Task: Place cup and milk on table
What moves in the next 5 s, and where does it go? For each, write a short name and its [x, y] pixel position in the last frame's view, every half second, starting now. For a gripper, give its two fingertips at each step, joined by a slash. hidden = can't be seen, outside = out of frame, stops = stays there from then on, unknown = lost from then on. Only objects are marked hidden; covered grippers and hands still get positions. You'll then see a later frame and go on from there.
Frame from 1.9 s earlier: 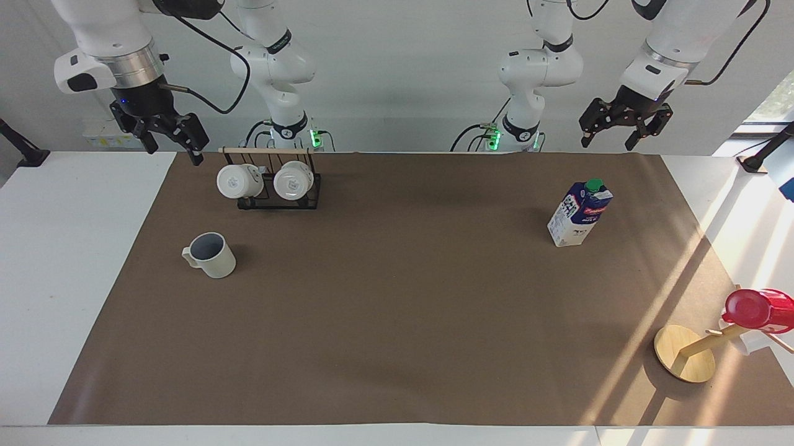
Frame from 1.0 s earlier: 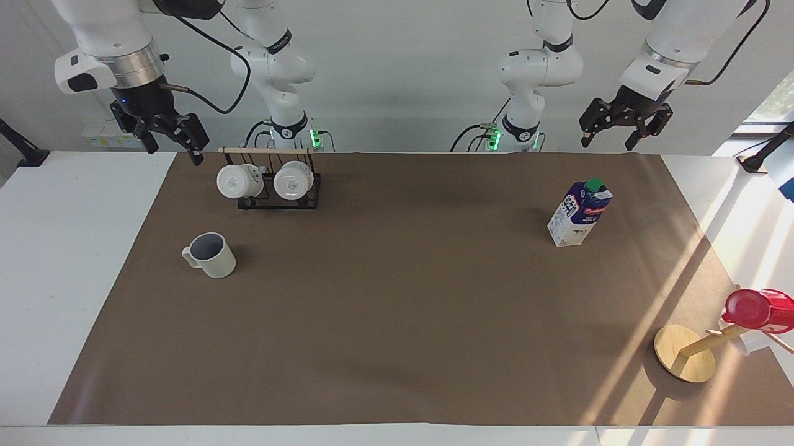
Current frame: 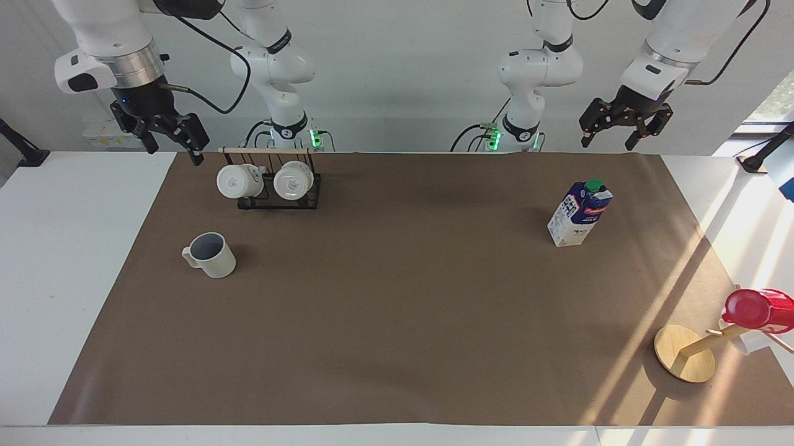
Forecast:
white mug: [211, 255] [211, 255] [211, 255] [211, 255] [211, 255] [211, 255] [211, 255] [210, 255] [208, 254] [216, 250] [258, 242]
robot's left gripper: [587, 144]/[627, 147] [587, 144]/[627, 147] [587, 144]/[627, 147] [593, 145]/[633, 146] [592, 144]/[633, 146] [584, 160]/[621, 161] [577, 183]/[612, 183] [570, 194]/[604, 193] [568, 196]/[601, 195] [570, 197]/[601, 197] [577, 200]/[595, 201]
robot's right gripper: [155, 151]/[198, 162] [153, 153]/[197, 162] [152, 161]/[195, 171] [167, 179]/[208, 188] [184, 206]/[220, 215] [188, 224]/[222, 233] [199, 242]/[232, 250] [211, 247]/[235, 253] [223, 252]/[225, 252] [229, 249]/[231, 250] [277, 238]/[279, 238]

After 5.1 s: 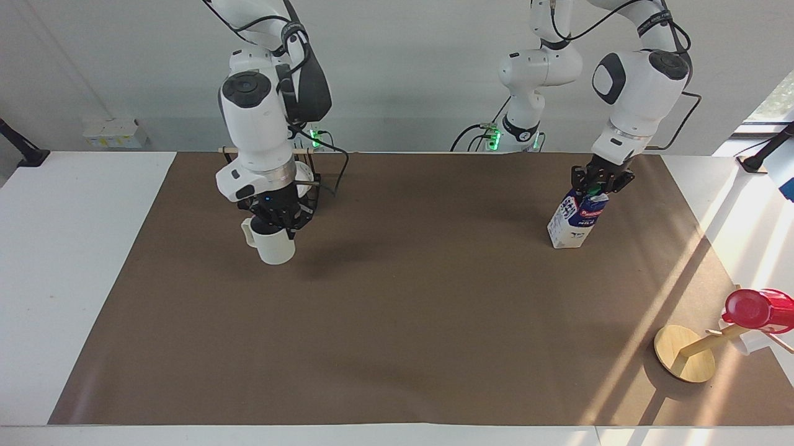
white mug: [270, 240] [320, 227] [376, 219] [401, 221] [411, 224] stops
blue and white milk carton: [577, 216] [584, 217] [574, 212] [568, 209] [566, 208] [563, 208] [549, 205] [521, 202] [479, 202] [468, 209] [464, 213]
robot's left gripper: [579, 201]/[595, 202] [588, 200]/[604, 200] [578, 194]/[594, 194] [570, 191]/[586, 190] [570, 191]/[586, 190] [569, 191]/[585, 190] [550, 187]/[566, 186] [521, 181]/[537, 179] [478, 186]/[493, 185] [466, 194]/[481, 193] [461, 197]/[475, 196]
robot's right gripper: [289, 236]/[291, 237] [338, 222]/[339, 223] [392, 216]/[394, 216] [418, 216]/[419, 216] [429, 224]/[430, 224] [418, 225]/[435, 226] [403, 225]/[434, 228] [342, 212]/[380, 221] [286, 208]/[324, 218] [236, 192]/[272, 204] [213, 179]/[251, 191]

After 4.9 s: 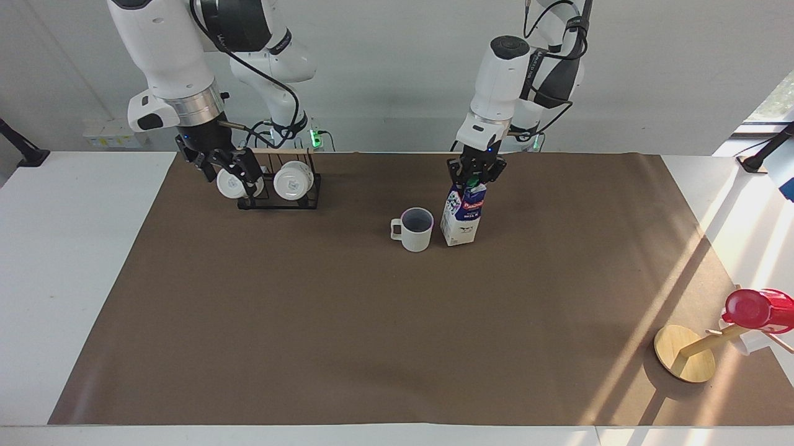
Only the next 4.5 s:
robot's left gripper: [461, 195]/[475, 194] [460, 200]/[474, 199] [457, 200]/[477, 199] [455, 185]/[490, 182] [499, 169]/[538, 168] [562, 157]/[605, 159] [589, 149]/[633, 150] stops
robot's right gripper: [214, 180]/[251, 193] [209, 163]/[247, 176] [206, 163]/[248, 172] [203, 159]/[245, 167] [204, 155]/[246, 164] [198, 155]/[239, 165] stops

